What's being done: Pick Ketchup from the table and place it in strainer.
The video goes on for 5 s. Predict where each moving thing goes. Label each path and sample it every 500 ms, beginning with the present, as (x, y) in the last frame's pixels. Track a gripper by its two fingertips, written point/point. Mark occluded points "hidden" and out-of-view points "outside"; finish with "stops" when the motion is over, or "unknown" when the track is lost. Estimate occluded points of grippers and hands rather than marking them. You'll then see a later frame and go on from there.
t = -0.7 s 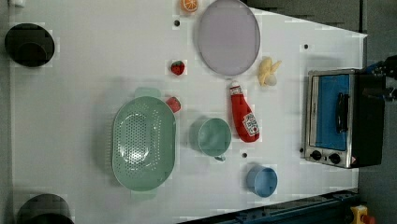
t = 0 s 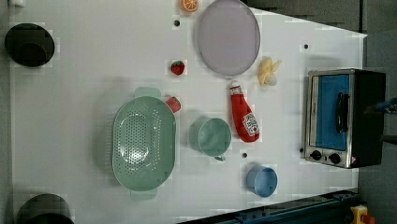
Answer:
red ketchup bottle: (244, 115) (244, 115) (244, 115) (244, 115) (244, 115) (244, 115) (245, 114) (269, 119) (282, 115) (263, 118) (196, 140)
black robot gripper: (365, 111)/(381, 139) (314, 107)/(327, 116) (283, 111)/(294, 113) (264, 121)/(273, 122) (245, 124)/(255, 125) (236, 125)/(245, 125) (236, 125)/(244, 125) (261, 130)/(268, 130) (271, 129)/(280, 130) (251, 135)/(260, 137) (185, 155)/(194, 157)

